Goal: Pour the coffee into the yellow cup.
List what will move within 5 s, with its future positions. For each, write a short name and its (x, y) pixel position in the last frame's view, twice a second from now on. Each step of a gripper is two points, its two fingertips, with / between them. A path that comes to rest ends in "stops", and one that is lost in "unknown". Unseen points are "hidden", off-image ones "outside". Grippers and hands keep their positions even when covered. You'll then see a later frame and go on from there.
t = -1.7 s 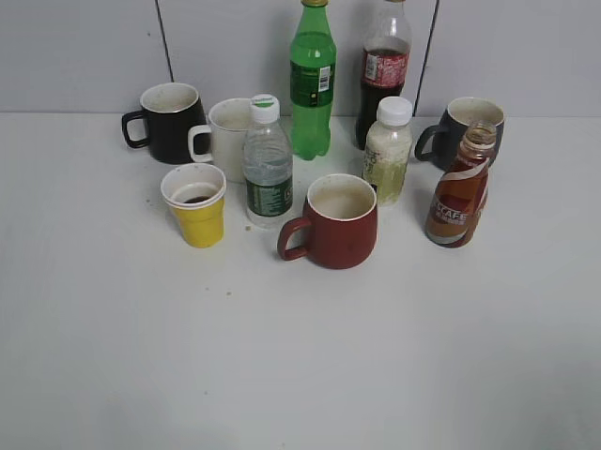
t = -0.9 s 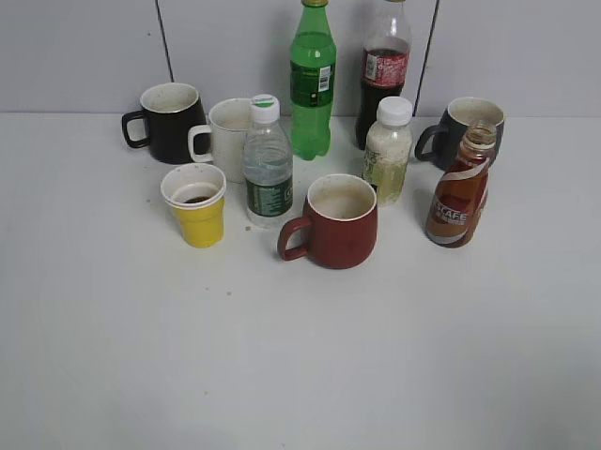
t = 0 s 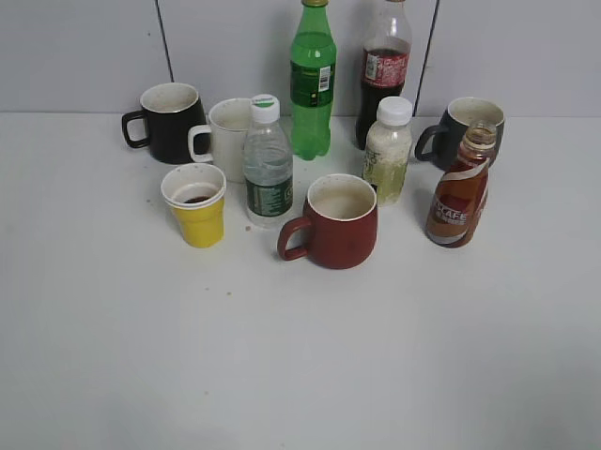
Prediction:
robot's left gripper: outside outside outside outside (47, 143)/(68, 150) (105, 213)/(137, 228) (139, 208)/(173, 231) (180, 203)/(210, 228) (190, 190)/(220, 213) (194, 183)/(223, 205) (199, 189)/(221, 207)
robot's right gripper: outside outside outside outside (513, 89)/(576, 75) (477, 176)/(531, 164) (456, 223)/(505, 212) (456, 217)/(505, 206) (456, 209)/(504, 198) (455, 206)/(504, 195) (455, 203)/(503, 193)

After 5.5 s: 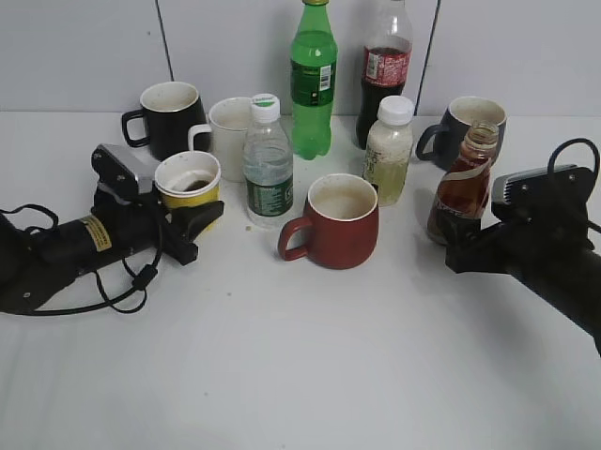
yellow paper cup: (190, 193) (184, 190) (186, 197) (195, 205) (216, 204) (253, 201) (290, 217) (309, 223) (311, 229) (313, 235) (314, 239)
brown Nescafe coffee bottle: (462, 187) (466, 184) (469, 182) (468, 171) (458, 128) (418, 90) (374, 111) (375, 125) (369, 129) (364, 134) (361, 138)
robot's left gripper: (200, 192)/(218, 206) (193, 190)/(211, 205) (199, 197)/(217, 214) (205, 202)/(222, 222) (236, 214)/(253, 236) (269, 198)/(287, 221) (301, 219)/(318, 246) (318, 221)/(337, 248) (322, 225)/(339, 253) (324, 236)/(340, 266) (327, 238)/(342, 270)
robot's right gripper: (444, 219)/(492, 207) (445, 205)/(492, 199) (432, 202)/(475, 197) (433, 204)/(470, 199) (425, 148)/(463, 135) (377, 131)/(409, 102) (356, 144)/(376, 100) (360, 143)/(371, 96) (361, 139)/(367, 91) stops

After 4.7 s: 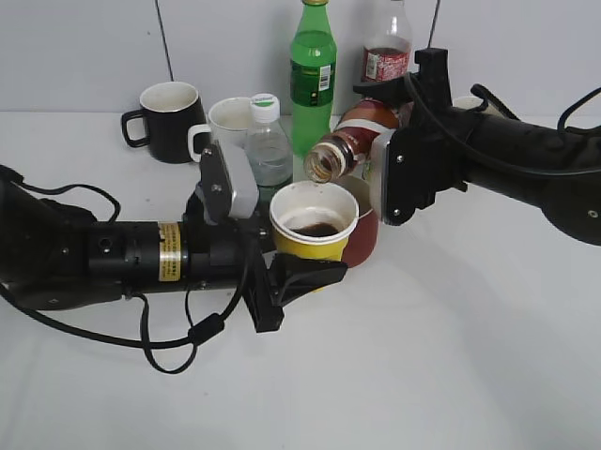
yellow paper cup: (314, 237) (315, 240) (316, 243) (317, 246) (317, 247) (317, 247) (318, 247) (317, 239) (304, 222) (267, 195) (232, 187)
brown Nescafe coffee bottle: (362, 136) (360, 140) (360, 142) (360, 143) (360, 143) (361, 138) (361, 138) (361, 128) (369, 108) (397, 92) (433, 117)
robot's left gripper: (324, 237)/(340, 267) (328, 238)/(343, 270) (328, 240)/(343, 272) (329, 247)/(343, 280) (329, 247)/(342, 280) (329, 247)/(343, 280) (331, 245)/(345, 278) (331, 245)/(345, 278) (326, 223)/(342, 252) (273, 177)/(291, 201) (218, 157)/(238, 177)
robot's right gripper: (364, 138)/(364, 91) (365, 138)/(363, 92) (365, 135)/(361, 89) (365, 133)/(361, 88) (366, 132)/(361, 87) (368, 125)/(363, 81) (368, 124)/(363, 80) (367, 124)/(364, 79) (358, 118)/(370, 69) (367, 92)/(402, 55) (421, 128)/(463, 117)

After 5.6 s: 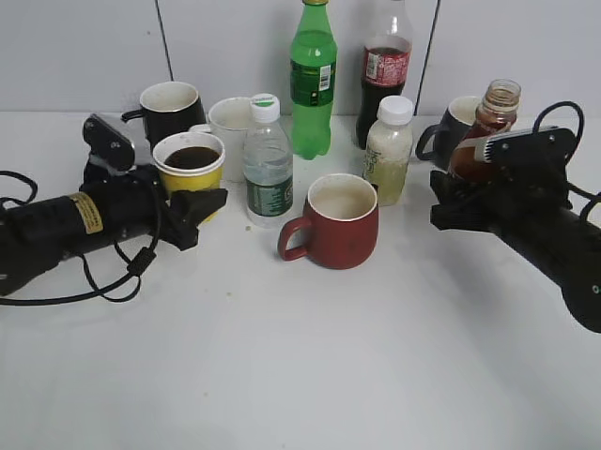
yellow paper cup: (191, 178) (187, 189) (188, 194) (191, 196) stops
brown Nescafe coffee bottle: (477, 148) (477, 147) (473, 146) (473, 145) (474, 144) (472, 145) (460, 172) (457, 179) (455, 184) stops
robot's left gripper: (199, 178)/(220, 193) (189, 190)/(212, 200) (197, 200)/(218, 210) (199, 199)/(221, 212) (196, 201)/(224, 218) (188, 205)/(220, 223) (171, 213)/(205, 229) (150, 218)/(187, 233) (110, 212)/(152, 224) (23, 193)/(80, 200) outside
robot's right gripper: (440, 179)/(480, 171) (440, 175)/(481, 167) (436, 176)/(475, 167) (436, 173)/(476, 164) (436, 173)/(476, 164) (435, 175)/(475, 166) (425, 198)/(462, 190) (418, 212)/(461, 202) (430, 227)/(476, 216) (455, 254)/(504, 246) (496, 283)/(555, 265)

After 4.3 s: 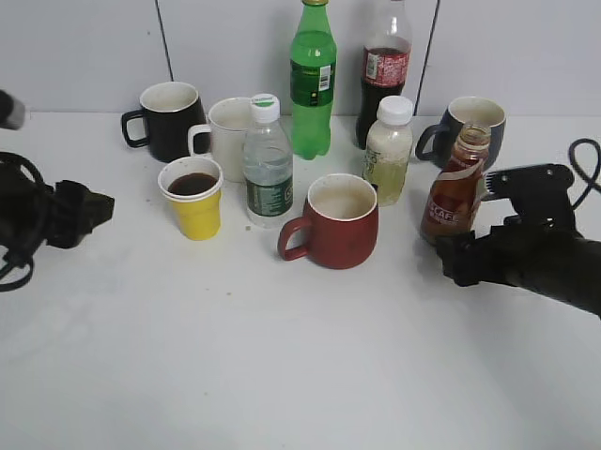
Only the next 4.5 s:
robot's left gripper: (56, 201)/(107, 209) outside outside outside outside outside outside stops
robot's right gripper: (445, 247)/(492, 239) (461, 271)/(515, 257) outside outside outside outside outside outside stops

